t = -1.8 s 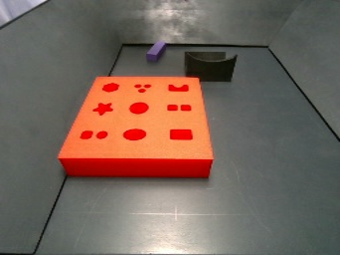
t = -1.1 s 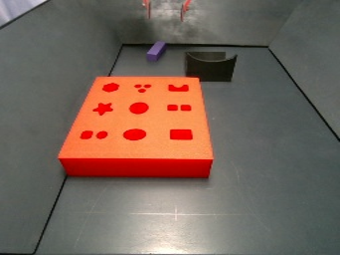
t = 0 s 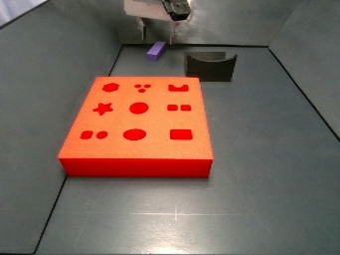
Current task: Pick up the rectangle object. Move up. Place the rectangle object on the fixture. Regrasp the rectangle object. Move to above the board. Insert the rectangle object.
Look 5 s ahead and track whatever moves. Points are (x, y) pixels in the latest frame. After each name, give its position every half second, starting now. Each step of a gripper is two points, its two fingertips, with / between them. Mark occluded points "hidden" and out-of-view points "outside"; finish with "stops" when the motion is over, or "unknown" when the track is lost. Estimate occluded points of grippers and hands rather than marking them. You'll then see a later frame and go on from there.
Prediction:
purple rectangular block: (156, 51) (156, 51) (156, 51) (155, 52) (155, 47) (154, 35) (154, 22) (154, 14) hidden (176, 5) (196, 10)
gripper: (171, 44)/(147, 40) (171, 53)/(147, 49) (164, 53)/(154, 51) (164, 54)/(153, 52) (164, 52)/(153, 50) (164, 38)/(152, 37) (165, 25)/(153, 24) (164, 8)/(152, 8) outside (186, 5)/(171, 5) (206, 14)/(190, 14)

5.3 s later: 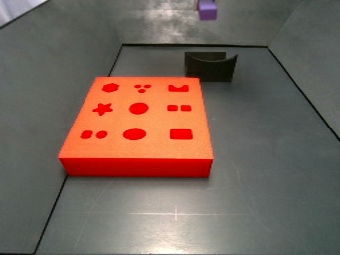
purple rectangular block: (207, 9) (219, 2) (216, 1) (215, 17) (214, 37) (211, 55) (209, 60) stops
gripper: (215, 9)/(199, 10) (225, 7)/(208, 8) (225, 6)/(208, 7) (223, 16)/(207, 16) (221, 44)/(206, 44) (219, 63)/(205, 63) (231, 52)/(199, 52) (237, 27)/(202, 28) (244, 6)/(205, 4) (245, 2)/outside (242, 3)/outside

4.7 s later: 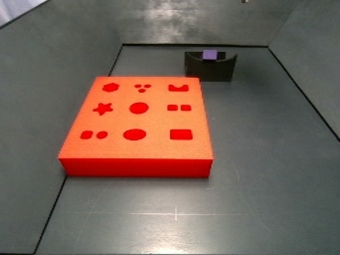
purple rectangular block: (209, 60) (209, 60) (209, 60) (209, 60) (209, 60) (209, 60) (209, 60) (210, 57) (214, 44) (221, 17) (222, 0)
gripper: (244, 3)/outside (241, 2)/outside outside outside outside (230, 20)/(196, 19) (226, 44)/(194, 44) (225, 57)/(194, 57) (223, 45)/(208, 44) (231, 19)/(215, 17) outside

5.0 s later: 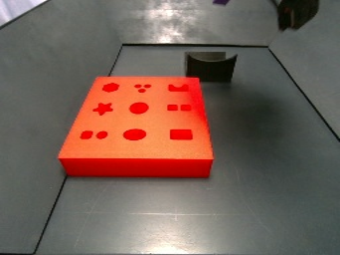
purple rectangular block: (222, 0) hidden hidden hidden hidden hidden hidden (160, 19) (165, 37) (173, 66) (181, 96)
gripper: outside outside outside outside outside outside outside outside (187, 25)/(154, 25) (206, 72)/(179, 72) (201, 96)/(176, 95)

